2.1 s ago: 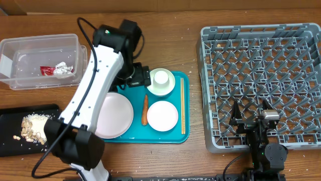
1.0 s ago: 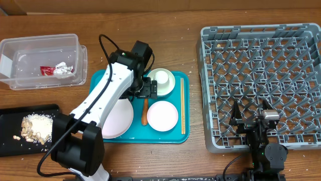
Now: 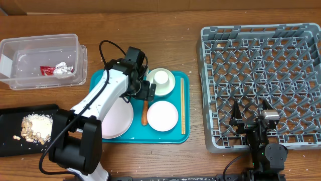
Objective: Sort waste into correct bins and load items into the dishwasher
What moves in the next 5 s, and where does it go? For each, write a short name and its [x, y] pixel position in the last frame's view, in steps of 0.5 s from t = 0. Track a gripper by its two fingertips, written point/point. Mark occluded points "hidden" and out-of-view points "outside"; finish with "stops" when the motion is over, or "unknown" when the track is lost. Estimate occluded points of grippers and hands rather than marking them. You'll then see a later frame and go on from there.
orange carrot: [145, 110] [145, 110] [145, 110] [145, 110] [145, 110] [145, 110] [145, 110] [144, 111] [118, 92] [66, 82] [31, 102]
small pink bowl: [162, 116] [163, 117] [165, 118] [170, 123] stops
robot's left gripper: [130, 94]/[152, 97] [133, 99]/[153, 102] [134, 103]/[153, 105] [138, 109]/[158, 109] [137, 111]/[156, 109] [138, 113]/[152, 112] [138, 115]/[150, 114] [141, 115]/[146, 115] [126, 91]/[131, 91] [59, 83]/[63, 79] [32, 109]/[34, 104]

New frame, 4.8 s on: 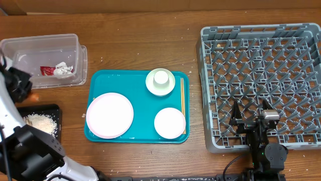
orange carrot: [26, 95] [39, 112] [45, 118] stops
robot's left gripper: [26, 97]/[29, 92] [43, 119]/[45, 114] [40, 124]/[44, 114] [44, 121]/[48, 113] [23, 104]/[36, 78] stops
robot's right gripper: [235, 101]/[262, 100] [235, 101]/[262, 100] [235, 101]/[262, 100] [235, 101]/[262, 100] [235, 101]/[262, 100] [235, 101]/[262, 100] [221, 118]/[250, 99] [211, 141]/[233, 114] [215, 119]/[227, 84] [192, 91]/[194, 67] [164, 103]/[173, 79]

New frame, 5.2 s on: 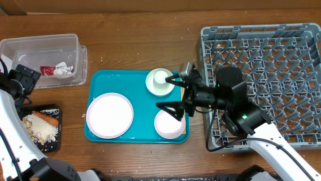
small pink bowl: [170, 123] [170, 123] [170, 123] [170, 123] [170, 123] [170, 123] [170, 123] [170, 123] [177, 112] [185, 99] [200, 82]
robot's right gripper: [158, 103]/[166, 79] [138, 101]/[158, 86] [144, 109]/[167, 99] [143, 110]/[166, 104] [146, 117]/[164, 114] [151, 120]/[165, 119] [154, 119]/[160, 119] [154, 123]/[163, 122] [159, 123]/[160, 123] [154, 114]/[154, 114] [206, 62]/[206, 62]

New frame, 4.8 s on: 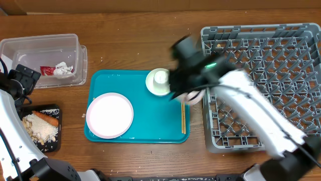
small pink bowl: [190, 92] [211, 72] [233, 53] [247, 47] [255, 51] [260, 55] [262, 59] [263, 64] [264, 69] stops
robot's right gripper: [177, 84]/[177, 84] [227, 44]/[227, 44] [234, 36]/[234, 36] [242, 40]/[242, 40] [252, 41]/[252, 42] [259, 46]/[259, 47] [277, 53]/[285, 70] [253, 48]/[272, 65] [159, 69]/[183, 67] [149, 76]/[173, 74] [153, 79]/[171, 77]

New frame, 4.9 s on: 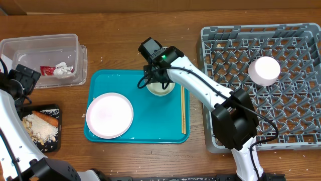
white cup: [161, 78] [161, 81] [197, 56] [286, 62] [302, 83] [297, 87] stops
pale greenish-white bowl: [160, 82] [160, 82] [160, 82] [160, 82] [160, 82] [160, 82] [160, 82] [160, 82] [161, 83] [169, 75] [199, 44]
robot's right gripper: [152, 78]/[171, 76] [158, 81]/[171, 80] [187, 50]/[202, 52] [320, 48]/outside [301, 69]/[316, 91] [265, 48]/[282, 67] [155, 67]/[174, 66] [143, 90]/[159, 85] [149, 93]/[159, 89] [149, 82]/[149, 82] [205, 32]/[205, 32]

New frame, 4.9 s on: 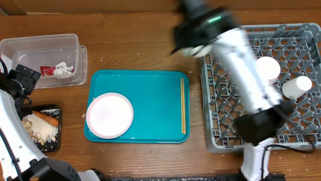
pale greenish-white bowl: [197, 44] [210, 45] [224, 47] [230, 52] [235, 57] [237, 60] stops
robot's right gripper: [185, 40]/[185, 40] [225, 32]/[225, 32] [223, 40]/[223, 40] [234, 43]/[236, 47] [268, 26]/[281, 38] [241, 44]/[246, 46] [241, 52]/[242, 52] [241, 56]/[241, 56] [252, 61]/[252, 61] [180, 57]/[202, 56] [127, 105]/[148, 95]

